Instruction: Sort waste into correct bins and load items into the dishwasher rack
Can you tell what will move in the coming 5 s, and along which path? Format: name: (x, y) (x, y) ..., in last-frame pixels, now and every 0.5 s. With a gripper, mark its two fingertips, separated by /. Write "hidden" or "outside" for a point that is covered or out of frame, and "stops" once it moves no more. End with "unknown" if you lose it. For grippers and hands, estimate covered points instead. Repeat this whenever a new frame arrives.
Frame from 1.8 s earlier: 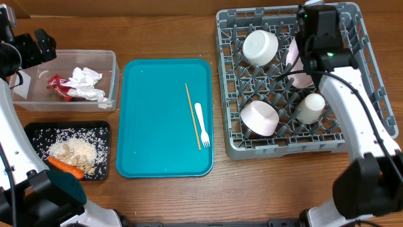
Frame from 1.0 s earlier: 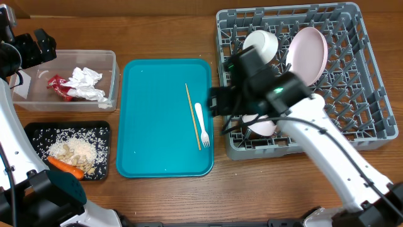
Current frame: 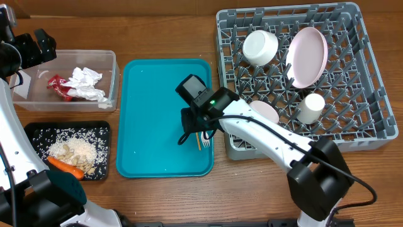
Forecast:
white plastic fork: (202, 125) (202, 125) (202, 125) (202, 125) (202, 125) (201, 125) (203, 125) (208, 118) (227, 96) (283, 68) (292, 71)
robot's right gripper: (189, 125)/(197, 123) (195, 123)/(203, 121) (197, 125)/(205, 122) (198, 125)/(206, 123) (200, 125)/(204, 124) (201, 125)/(204, 124) (203, 125)/(203, 125) (201, 121)/(202, 120) (225, 90)/(227, 90) (292, 63)/(294, 63) (292, 70)/(293, 70)

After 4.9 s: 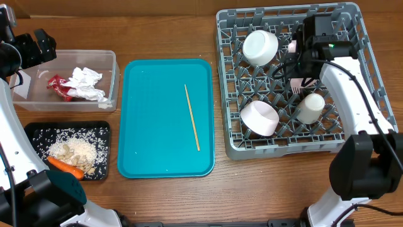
white plastic fork: (294, 69) (284, 78) (275, 87) stops
wooden chopstick: (192, 117) (192, 117) (192, 117) (192, 117) (192, 117) (192, 117) (192, 117) (192, 117) (192, 117) (191, 118) (192, 101)
robot's right gripper: (293, 68)/(294, 68) (288, 73)/(290, 73) (280, 77)/(293, 75) (244, 81)/(253, 80) (197, 112)/(204, 109) (192, 121)/(199, 119) (192, 124)/(199, 122) (189, 124)/(195, 121) (189, 123)/(196, 120) (193, 121)/(194, 121) (187, 108)/(187, 107)

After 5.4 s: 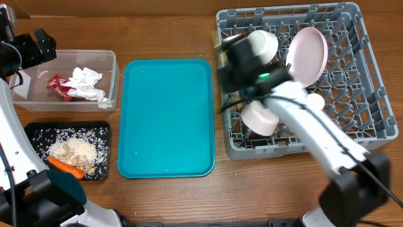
wooden chopstick: (225, 71) (294, 61) (288, 71) (286, 73) (287, 74) (287, 74) (286, 74) (285, 80) (285, 86) (285, 90) (285, 90)
robot's right gripper: (233, 72)/(234, 72) (295, 65)/(296, 65) (290, 75)/(290, 75) (288, 76)/(288, 76) (287, 77)/(289, 76) (288, 76)/(288, 76) (286, 77)/(287, 77) (282, 78)/(291, 77) (272, 63)/(303, 60) stops

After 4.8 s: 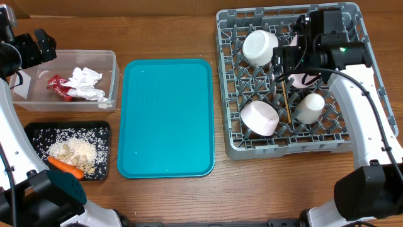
robot's right gripper: (273, 62)/(305, 59) (273, 62)/(306, 58) (295, 52)/(336, 46) (303, 123)/(344, 117) (303, 154)/(343, 150) (308, 129)/(352, 123) (288, 127)/(327, 118) (284, 129)/(318, 123) (286, 129)/(320, 125) (290, 128)/(324, 125) (290, 128)/(324, 125)

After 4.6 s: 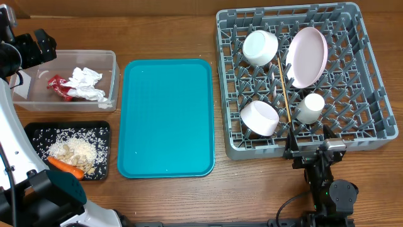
robot's left gripper: (21, 54)/(54, 42) (21, 54)/(54, 42) (27, 51)/(61, 40) (110, 22)/(152, 36) (113, 59)/(163, 90) (126, 124)/(164, 147) (132, 120)/(168, 139) (127, 125)/(161, 137) (118, 132)/(150, 136) (109, 134)/(142, 133) (109, 134)/(142, 133)

